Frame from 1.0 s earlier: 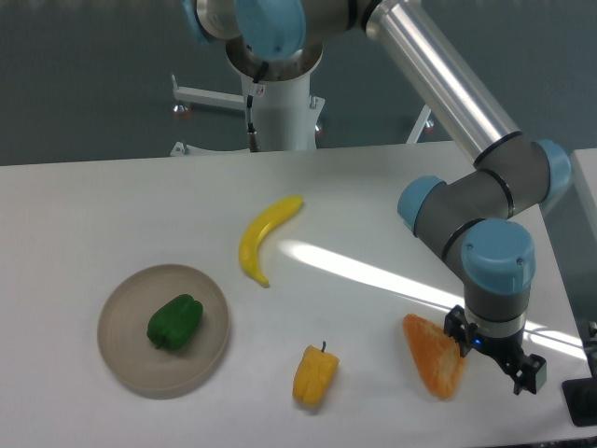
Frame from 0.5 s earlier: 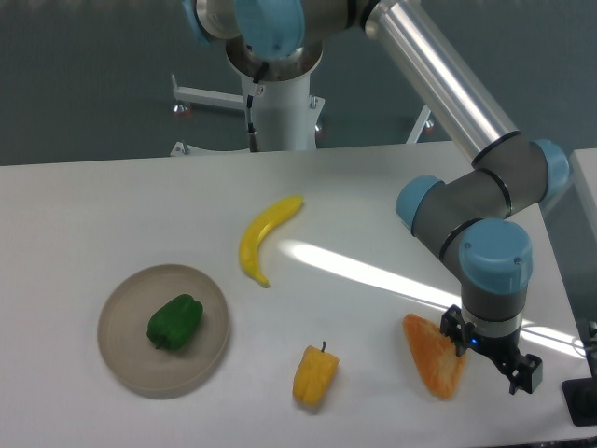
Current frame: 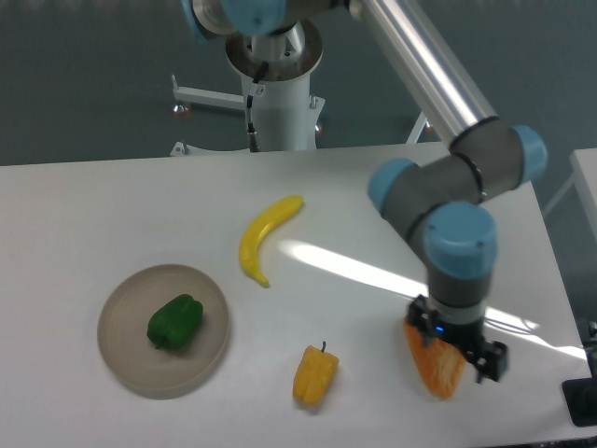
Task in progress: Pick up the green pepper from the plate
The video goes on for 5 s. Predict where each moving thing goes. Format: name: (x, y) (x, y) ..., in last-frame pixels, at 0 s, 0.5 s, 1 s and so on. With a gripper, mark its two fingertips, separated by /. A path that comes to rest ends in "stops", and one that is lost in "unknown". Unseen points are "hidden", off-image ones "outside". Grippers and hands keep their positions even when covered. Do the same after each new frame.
green pepper: (174, 323) (174, 323) (174, 323) (174, 323) (174, 323) (174, 323) (170, 323) (169, 325) (216, 308) (264, 292) (312, 275)
gripper: (490, 381)/(439, 346) (362, 346)/(312, 318) (255, 317)/(207, 294) (209, 317)/(163, 295) (198, 321)/(153, 298) (197, 325)/(153, 302) (185, 325)/(162, 312) (183, 325)/(164, 315) (239, 299)/(221, 288) (326, 278)/(309, 265) (326, 278)/(308, 265)

